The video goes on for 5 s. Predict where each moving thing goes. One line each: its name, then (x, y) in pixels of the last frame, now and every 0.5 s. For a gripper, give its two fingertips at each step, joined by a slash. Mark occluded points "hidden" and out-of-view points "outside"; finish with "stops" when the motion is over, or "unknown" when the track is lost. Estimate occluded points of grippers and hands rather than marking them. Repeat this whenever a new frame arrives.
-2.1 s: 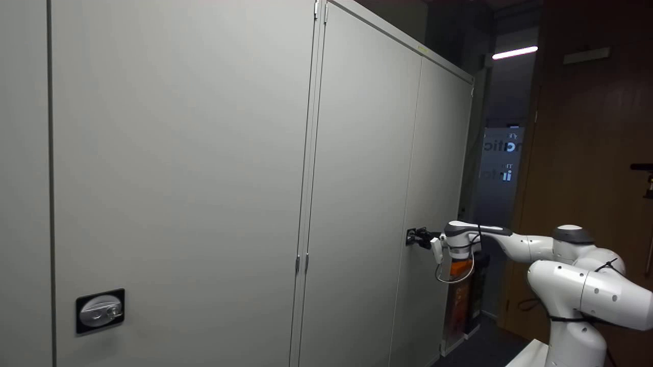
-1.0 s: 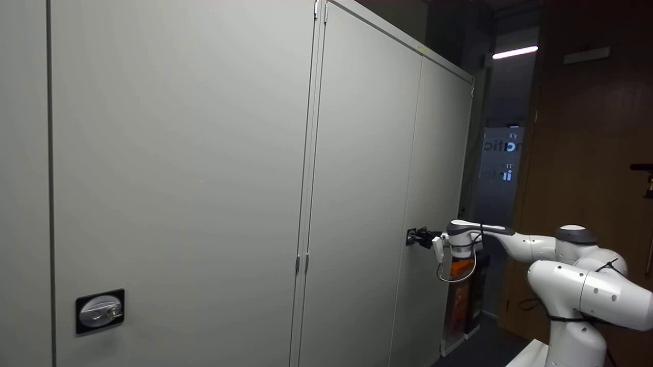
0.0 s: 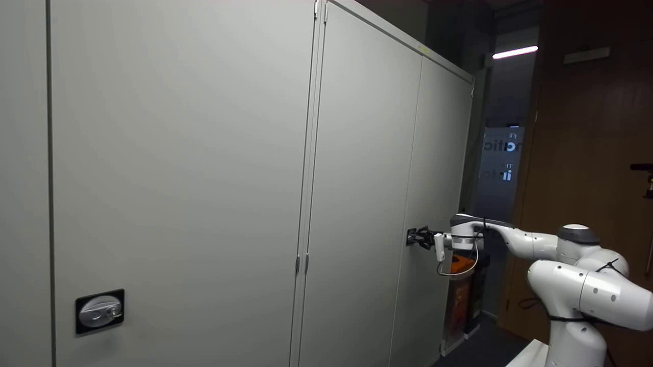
gripper: (411, 240)/(410, 235) (410, 240)/(410, 235) (410, 240)/(411, 235) (410, 240)/(411, 235) (410, 240)/(411, 235) (410, 240)/(411, 235) (410, 240)/(411, 233) (411, 240)/(413, 226) (413, 241)/(412, 226) (416, 243)/(413, 227) (424, 242)/(420, 227)

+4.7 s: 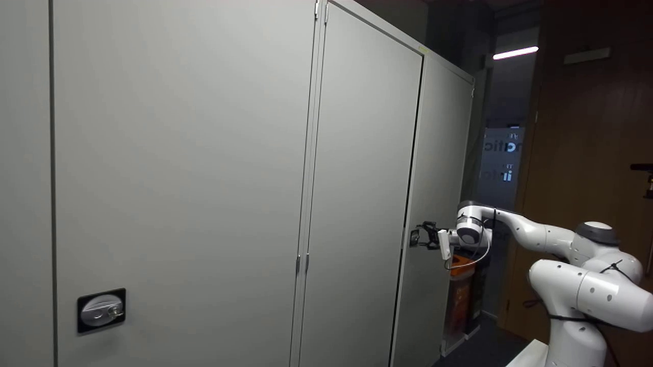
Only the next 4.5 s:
gripper: (418, 243)/(415, 228) (429, 239)/(424, 226) (432, 235)/(424, 225) (429, 227)/(420, 220) (426, 222)/(417, 220) (427, 218)/(418, 220) (431, 218)/(424, 220) (436, 218)/(430, 220) (440, 218)/(434, 223) (440, 219)/(434, 225)

